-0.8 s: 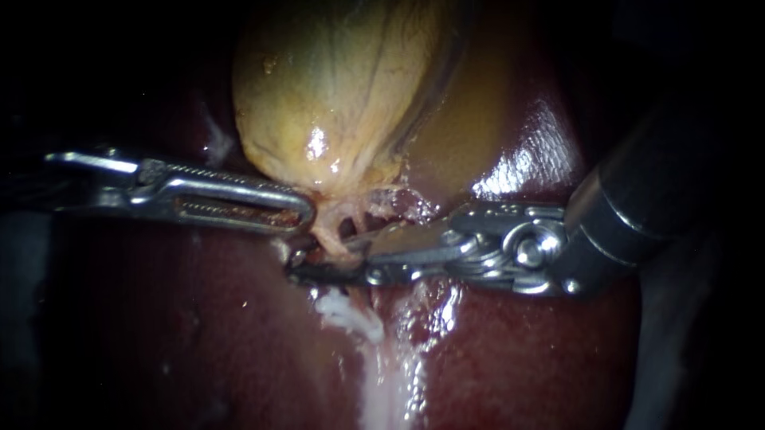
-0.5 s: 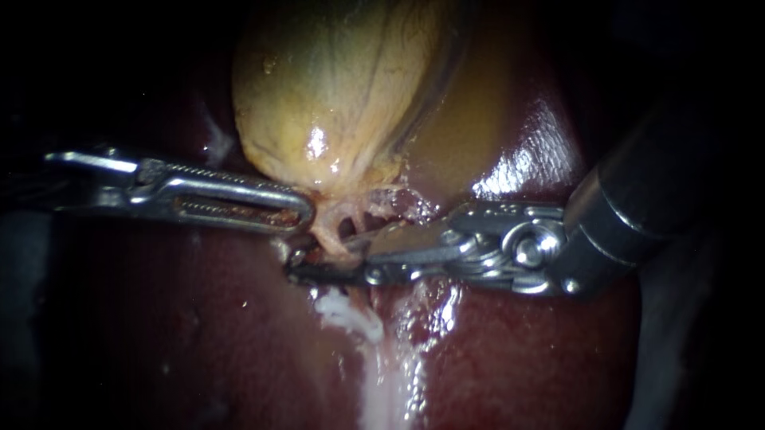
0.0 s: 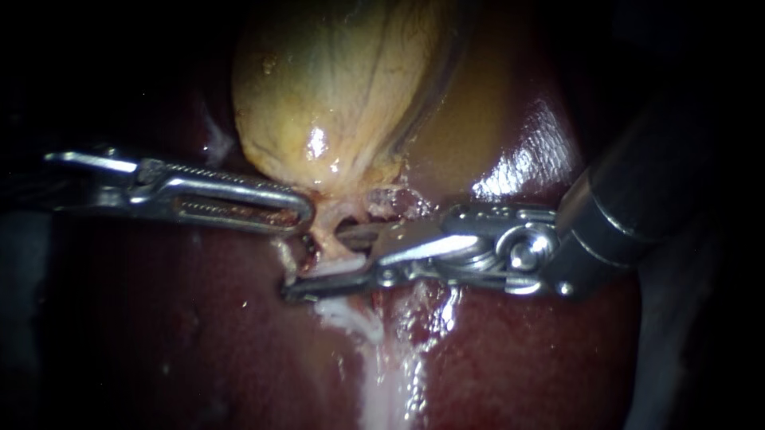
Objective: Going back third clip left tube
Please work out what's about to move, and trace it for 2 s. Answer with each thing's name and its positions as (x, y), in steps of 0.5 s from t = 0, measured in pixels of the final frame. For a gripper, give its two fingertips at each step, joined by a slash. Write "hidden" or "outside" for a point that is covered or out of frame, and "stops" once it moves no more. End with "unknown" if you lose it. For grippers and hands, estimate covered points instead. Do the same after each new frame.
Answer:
white surgical clip: (331, 268) (337, 266) (326, 272) (327, 272) (347, 269)
pale tissue tube (cystic duct): (337, 252) (336, 251) (335, 256) (337, 256) (357, 255)
left gripper: (313, 216)/(310, 207) (312, 216)/(308, 207) (310, 217)/(306, 208) (314, 215)/(311, 206) (348, 210)/(344, 202)
right gripper: (283, 291)/(336, 233) (302, 301)/(349, 234) (387, 298)/(406, 232) (452, 286)/(457, 212) (466, 286)/(467, 210)

